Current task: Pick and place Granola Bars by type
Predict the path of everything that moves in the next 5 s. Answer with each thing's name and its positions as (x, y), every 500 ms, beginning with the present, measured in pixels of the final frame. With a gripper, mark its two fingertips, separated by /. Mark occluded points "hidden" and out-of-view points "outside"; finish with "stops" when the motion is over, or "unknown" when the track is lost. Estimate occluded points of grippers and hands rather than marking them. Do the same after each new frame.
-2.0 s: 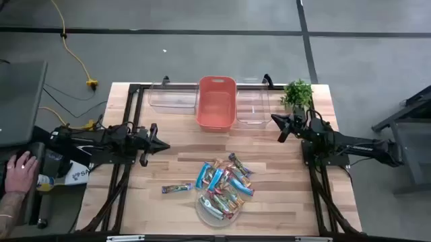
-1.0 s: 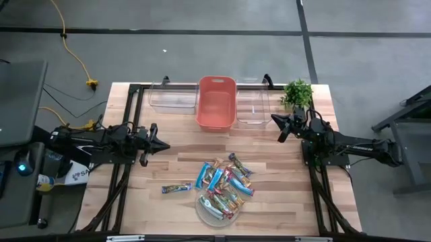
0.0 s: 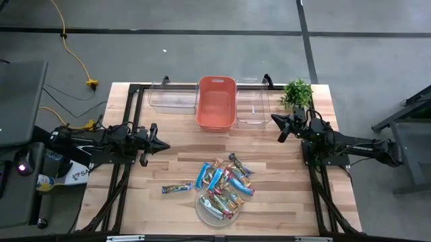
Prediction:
robot's left gripper: (170, 148)/(170, 148) (170, 147)/(170, 147) (166, 140)/(166, 140) (152, 118)/(152, 118) (162, 129)/(162, 129) (158, 151)/(158, 151) (167, 162)/(167, 162) (172, 175)/(172, 175) (175, 179)/(176, 186) (176, 181)/(178, 193) (173, 183)/(174, 194)

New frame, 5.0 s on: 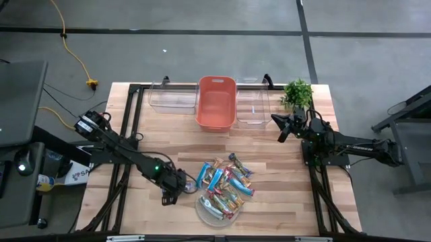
dark blue granola bar: (177, 188) (177, 188) (177, 187) (184, 185) (192, 175) (198, 129) (177, 75) (172, 60) (170, 69) (169, 83) (171, 95)
robot's left gripper: (173, 183)/(174, 194) (173, 182)/(174, 192) (174, 182)/(174, 188) (176, 185)/(177, 188) (195, 175)/(195, 178) (199, 124)/(200, 127) (174, 72)/(177, 73) (169, 58)/(171, 59) (170, 70)/(172, 72) (168, 83)/(168, 85) (169, 93)/(169, 95)

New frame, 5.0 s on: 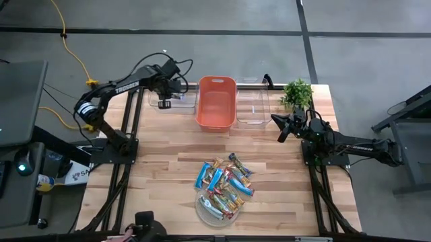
dark blue granola bar: (171, 95) (172, 96) (174, 101) (176, 106) (176, 106) (176, 106) hidden hidden (176, 106) stops
robot's left gripper: (169, 93)/(169, 95) (173, 94)/(173, 97) (172, 94)/(173, 101) (177, 89)/(179, 98) (188, 93)/(193, 99) (189, 117)/(196, 122) (185, 141)/(193, 146) (196, 159)/(204, 163) (202, 167)/(209, 171) (199, 168)/(206, 172) (202, 170)/(209, 175)

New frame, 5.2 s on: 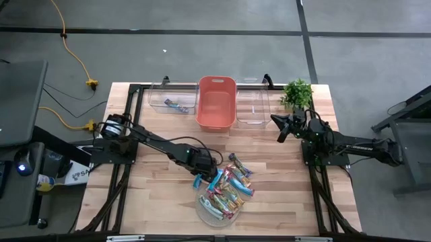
light blue granola bar: (201, 175) (200, 175) (197, 175) (203, 170) (209, 164) (213, 151) (207, 109) (199, 75) (185, 73) (171, 70) (168, 78)
robot's left gripper: (199, 170)/(206, 175) (198, 170)/(204, 174) (198, 171)/(200, 173) (208, 172)/(209, 174) (220, 164)/(218, 166) (220, 158)/(218, 161) (225, 112)/(224, 115) (188, 65)/(191, 66) (171, 61)/(174, 62) (169, 69)/(171, 71) (167, 82)/(169, 83)

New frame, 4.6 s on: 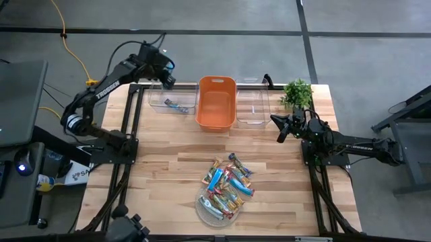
light blue granola bar: (168, 70) (169, 80) (172, 88) (176, 92) (174, 95) (175, 98) (175, 98) hidden hidden hidden hidden
robot's left gripper: (169, 73)/(171, 75) (167, 84)/(169, 85) (172, 88)/(174, 86) (171, 96)/(172, 93) (172, 94)/(175, 91) (179, 92)/(183, 89) (191, 78)/(195, 78) (204, 95)/(204, 98) (209, 119)/(207, 123) (198, 139)/(198, 143) (196, 143)/(200, 145)

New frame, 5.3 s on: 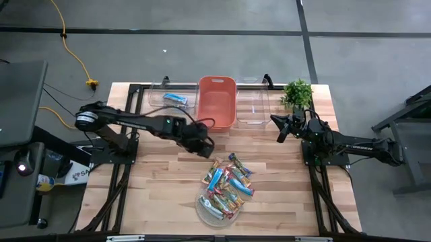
brown granola bar: (213, 171) (213, 171) (213, 171) (213, 171) (213, 171) (213, 171) (212, 170) (212, 170) (212, 170) (212, 169) (217, 163)
robot's left gripper: (204, 153)/(209, 155) (211, 163)/(215, 165) (212, 160)/(215, 162) (215, 158)/(220, 162) (211, 156)/(219, 160) (211, 161)/(219, 166) (211, 162)/(218, 168) (213, 162)/(219, 167) (215, 164)/(218, 166) (214, 162)/(217, 164) (222, 156)/(225, 159)

